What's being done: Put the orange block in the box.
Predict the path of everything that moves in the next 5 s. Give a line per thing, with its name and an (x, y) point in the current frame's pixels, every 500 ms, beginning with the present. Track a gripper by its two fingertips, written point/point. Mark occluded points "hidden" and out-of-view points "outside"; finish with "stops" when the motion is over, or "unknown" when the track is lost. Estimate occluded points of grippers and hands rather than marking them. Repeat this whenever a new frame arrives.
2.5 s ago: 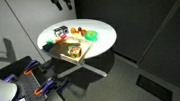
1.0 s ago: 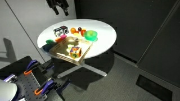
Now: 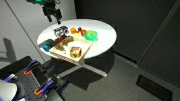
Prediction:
gripper: (59, 24)/(51, 22) (56, 27)/(49, 26) (55, 31)/(47, 30) (55, 32)/(47, 30) (54, 33)/(47, 31) (54, 34)/(47, 33) (56, 36)/(48, 35) (58, 37)/(51, 36) (60, 37)/(53, 36) (61, 39)/(54, 38) (61, 40)/(54, 39)

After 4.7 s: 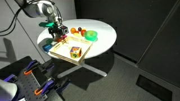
orange block: (59, 40) (58, 40) (58, 40) (58, 40) (58, 39) (58, 38) (60, 36) (64, 40) (67, 43) stops
gripper: (61, 39)/(54, 38) (61, 40)/(54, 39) (61, 41)/(54, 40) (60, 41)/(56, 40) (59, 40)/(55, 40) (59, 38)/(55, 38) (62, 36)/(58, 35) (64, 37)/(60, 36) (63, 34)/(56, 33) (55, 30)/(49, 29) (51, 27)/(43, 26)

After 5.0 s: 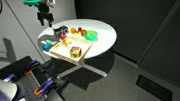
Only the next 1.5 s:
gripper: (51, 27)/(43, 26) (48, 24)/(41, 23) (45, 19)/(39, 19) (45, 18)/(40, 17)

